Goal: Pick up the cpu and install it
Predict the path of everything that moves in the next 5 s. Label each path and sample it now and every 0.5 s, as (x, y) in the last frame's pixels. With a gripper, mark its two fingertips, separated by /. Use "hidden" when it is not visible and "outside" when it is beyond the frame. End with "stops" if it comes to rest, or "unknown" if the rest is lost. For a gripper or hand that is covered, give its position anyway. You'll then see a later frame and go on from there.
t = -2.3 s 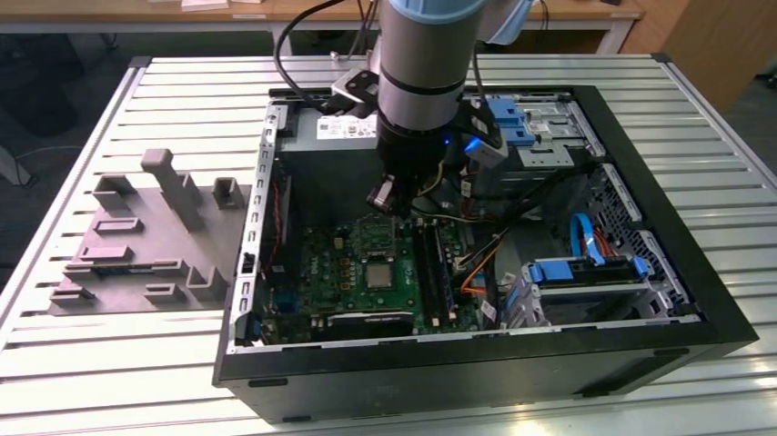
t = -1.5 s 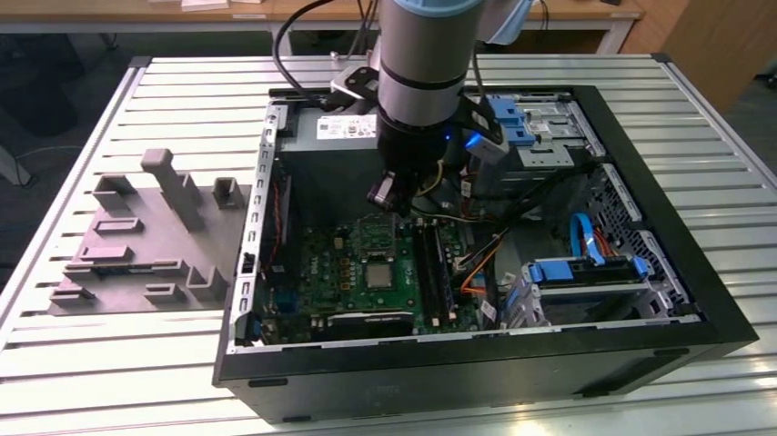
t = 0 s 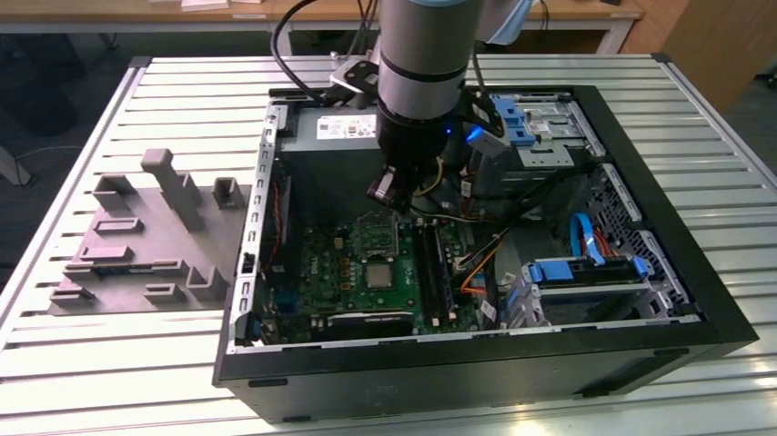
metal CPU socket cover: (376, 236) (376, 237) (376, 238) (376, 239) (376, 241) (376, 243) (376, 245) (376, 248) (377, 256) (378, 264) (378, 272)
gripper: (405, 212)/(405, 212) (405, 215)/(405, 215) (405, 218)/(404, 218) (404, 222)/(404, 222) (404, 227)/(404, 227) (405, 230)/(404, 231) (405, 234)/(405, 234) (405, 237)/(405, 238) stops

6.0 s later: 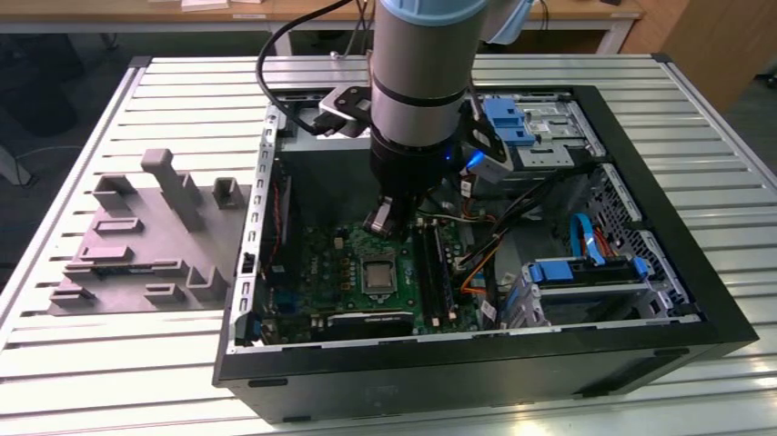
gripper: (403, 243)/(403, 243) (406, 242)/(405, 243) (412, 238)/(412, 239) (413, 233)/(413, 233) (415, 230)/(415, 230) (416, 227)/(416, 228) (417, 224)/(417, 224) (417, 221)/(417, 222) (417, 219)/(417, 220) stops

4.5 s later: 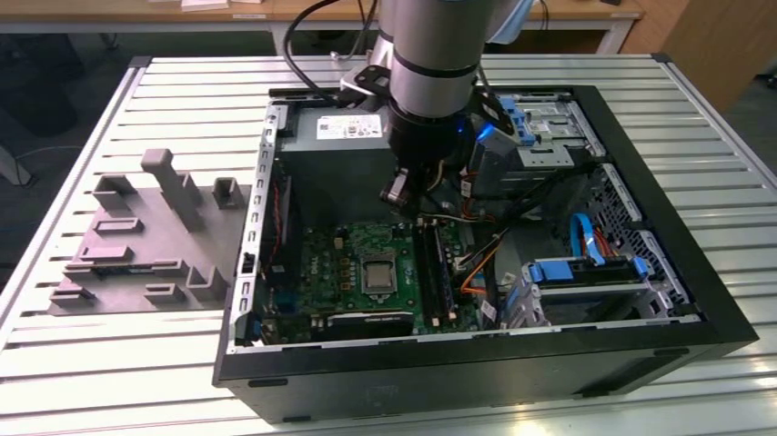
gripper: (415, 217)/(414, 218) (412, 217)/(412, 217) (411, 218)/(411, 218) (410, 221)/(410, 221) (410, 224)/(410, 225) (410, 225)/(410, 225) (410, 225)/(410, 226) (411, 230)/(410, 230) stops

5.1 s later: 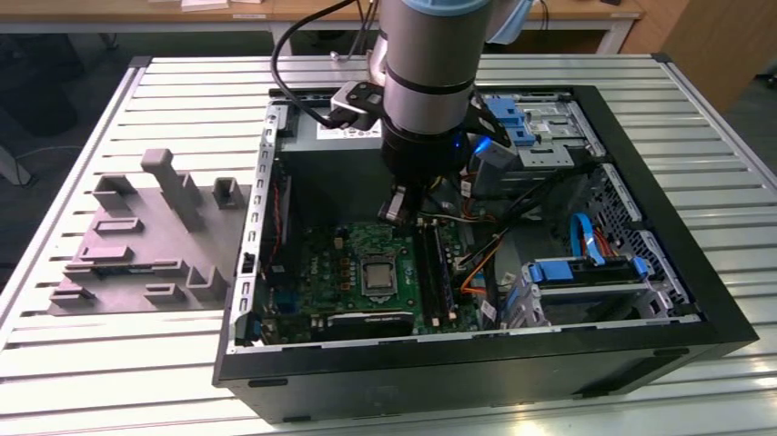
gripper: (411, 234)/(411, 234) (411, 234)/(411, 234) (411, 234)/(411, 235) (410, 238)/(410, 238) (411, 241)/(410, 242) (410, 243)/(410, 244) (410, 247)/(410, 247) (410, 250)/(410, 250) stops

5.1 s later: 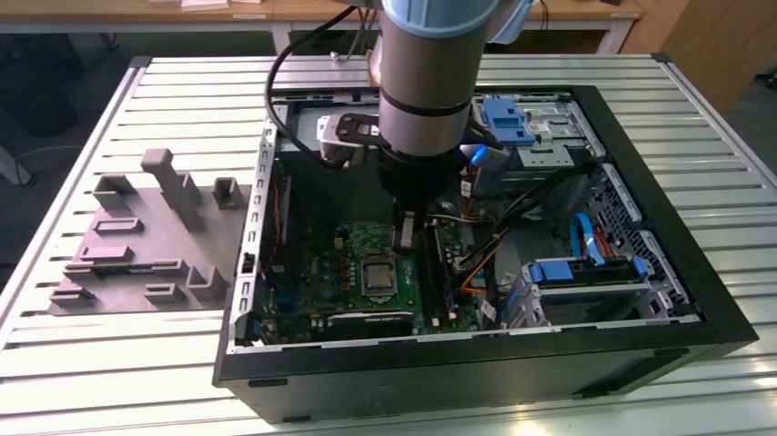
thin metal socket lever: (397, 251) (397, 252) (398, 254) (398, 256) (398, 259) (398, 262) (398, 264) (398, 268) (399, 270) stops
gripper: (410, 256)/(410, 256) (410, 257)/(410, 258) (410, 261)/(410, 261) (409, 265)/(409, 265) (409, 270)/(410, 270) (410, 274)/(410, 274) (410, 279)/(410, 279) (410, 282)/(410, 282) (410, 286)/(410, 286) stops

